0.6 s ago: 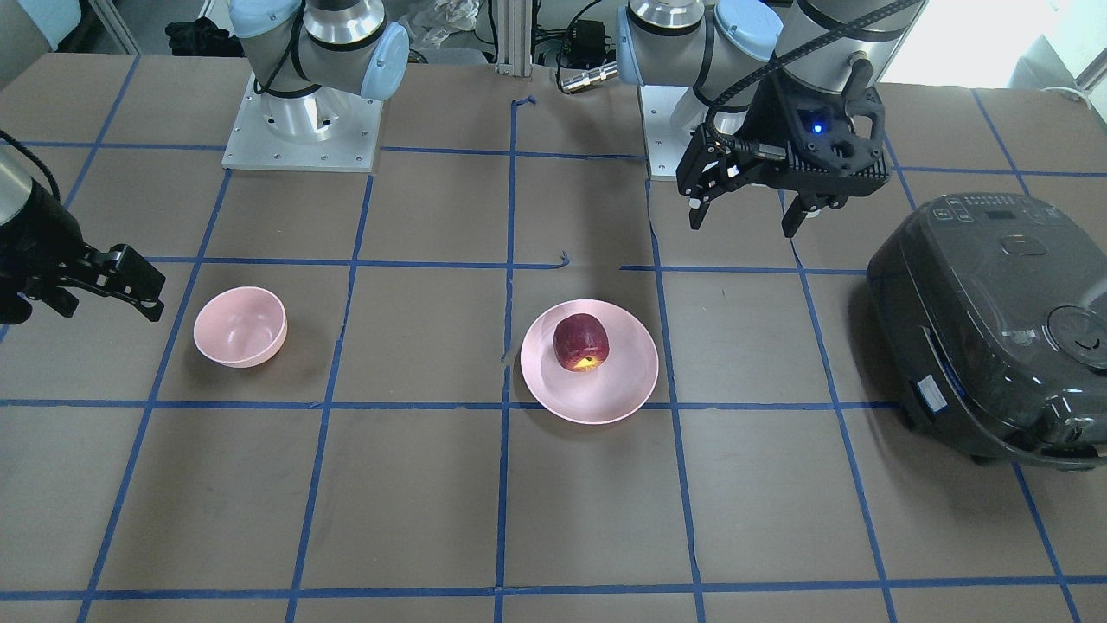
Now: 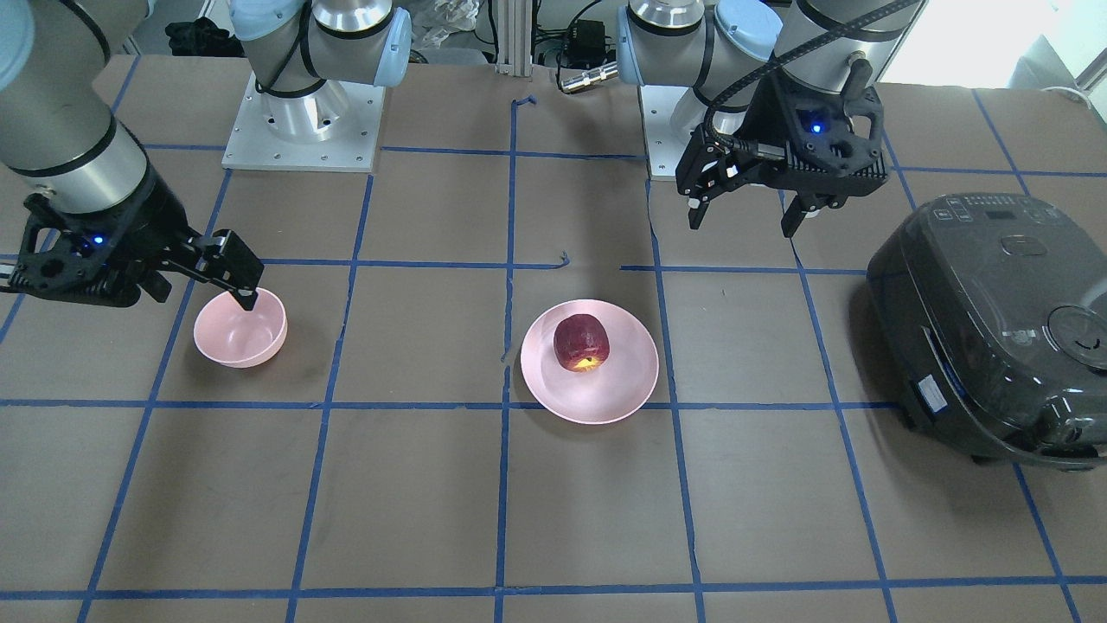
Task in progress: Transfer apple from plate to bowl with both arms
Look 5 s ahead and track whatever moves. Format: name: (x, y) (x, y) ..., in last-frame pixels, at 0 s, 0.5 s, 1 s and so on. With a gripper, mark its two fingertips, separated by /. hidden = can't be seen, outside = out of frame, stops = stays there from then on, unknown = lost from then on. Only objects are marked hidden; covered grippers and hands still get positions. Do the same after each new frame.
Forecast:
red apple: (581, 341) (581, 341) (581, 341) (581, 341) (581, 341) (581, 341) (581, 341) (581, 341) (581, 341) (578, 342) (554, 353)
small pink bowl: (240, 327) (240, 327) (240, 327) (240, 327) (240, 327) (240, 327) (240, 327) (240, 327) (240, 327) (243, 329) (264, 344)
robot's left gripper: (780, 232)/(696, 225) (779, 232)/(696, 225) (778, 232)/(695, 225) (778, 232)/(695, 225) (778, 232)/(695, 225) (762, 246)/(682, 240) (679, 284)/(610, 285) (623, 325)/(561, 332) (608, 337)/(551, 344) (604, 350)/(554, 356) (592, 359)/(539, 371)
robot's right gripper: (247, 304)/(167, 296) (280, 266)/(201, 260) (279, 237)/(199, 229) (279, 234)/(202, 221) (289, 233)/(212, 220) (298, 234)/(218, 220) (202, 264)/(123, 251) (171, 318)/(102, 301) (211, 335)/(153, 322) (238, 333)/(194, 323) (230, 338)/(219, 335)

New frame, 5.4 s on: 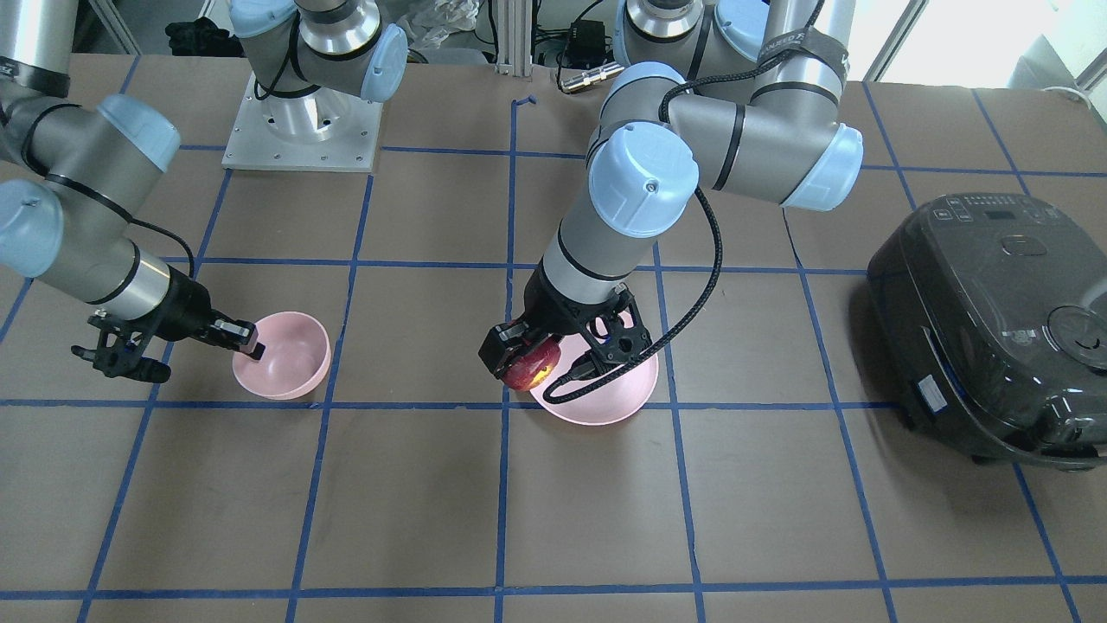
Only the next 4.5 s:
red apple: (533, 362) (506, 352) (479, 343) (461, 330) (447, 324) (445, 338) stops
small pink bowl: (282, 356) (357, 346) (432, 336) stops
robot's left gripper: (548, 346)/(500, 371) (504, 326)/(464, 361) (496, 326)/(458, 363) (484, 318)/(445, 353) (463, 306)/(421, 336) (457, 320)/(417, 348) (475, 339)/(426, 371) (500, 321)/(438, 350) (559, 228)/(490, 249) (707, 239)/(623, 238)
robot's right gripper: (259, 352)/(256, 351) (366, 347)/(364, 346) (404, 333)/(401, 332) (399, 343)/(366, 338) (343, 348)/(281, 332) (295, 316)/(221, 298) (299, 294)/(221, 278) (290, 271)/(208, 255) (294, 261)/(213, 247) (288, 260)/(205, 248)

